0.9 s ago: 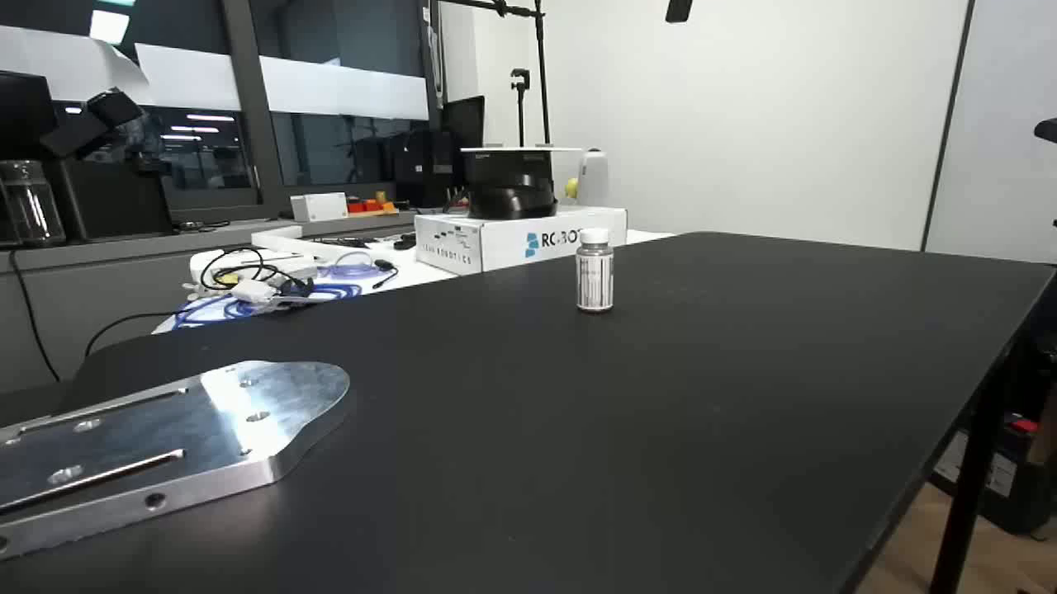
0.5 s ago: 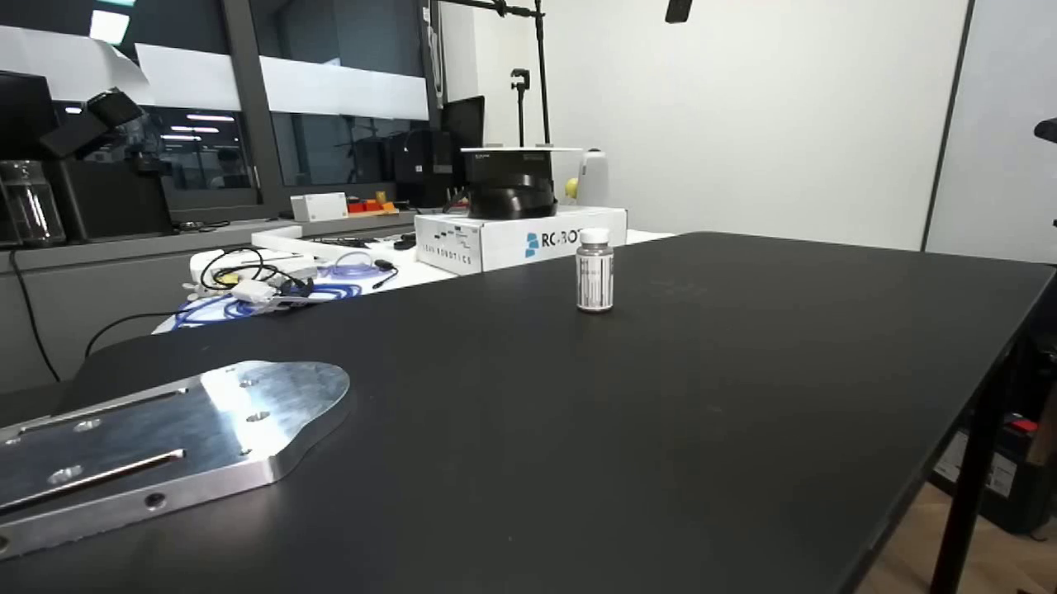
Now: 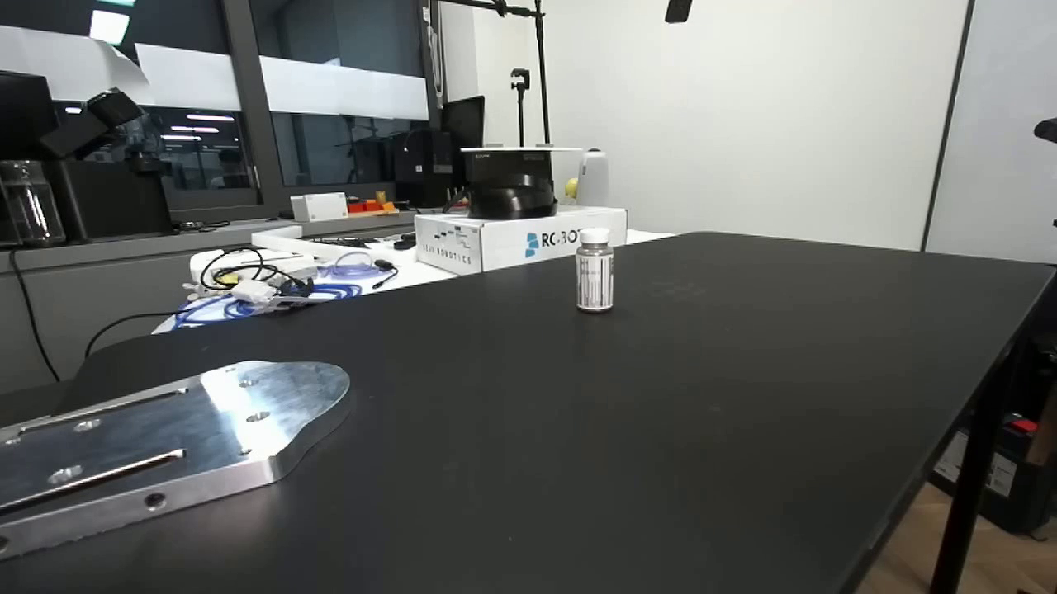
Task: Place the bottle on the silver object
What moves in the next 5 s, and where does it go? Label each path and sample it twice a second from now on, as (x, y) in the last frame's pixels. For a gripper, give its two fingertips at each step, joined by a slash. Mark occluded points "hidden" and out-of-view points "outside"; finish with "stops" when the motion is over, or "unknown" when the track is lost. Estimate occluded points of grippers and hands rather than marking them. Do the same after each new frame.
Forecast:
small bottle with white cap and label: (595, 271) (595, 271) (595, 271) (595, 271) (595, 271) (595, 271) (595, 271) (595, 271) (592, 265) (562, 222) (493, 186)
gripper: (673, 20)/outside (658, 41)/(595, 16) (620, 111)/(565, 101) (592, 165)/(537, 163) (587, 188)/(529, 189) (609, 205)/(553, 211) (623, 220)/(567, 227) (623, 230)/(575, 237) (612, 237)/(585, 241) (592, 184)/(565, 185) (518, 148)/(489, 146)

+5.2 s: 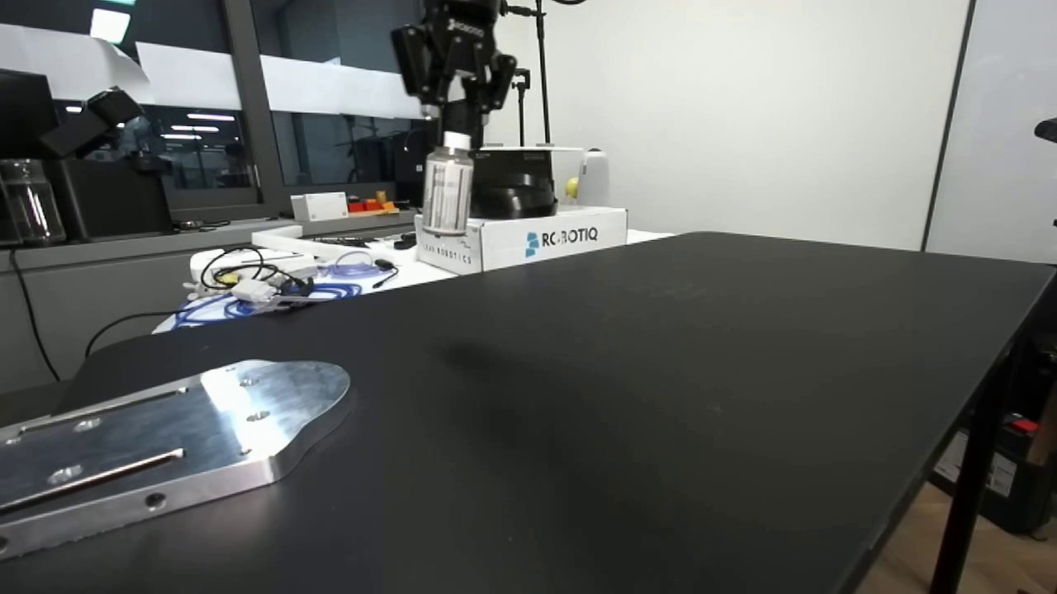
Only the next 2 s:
small bottle with white cap and label: (448, 185) (392, 205) (383, 214) (303, 300) (262, 330)
gripper: (468, 151)/(437, 148) (411, 169)/(375, 165) (405, 175)/(370, 173) (324, 246)/(280, 255) (280, 273)/(232, 289)

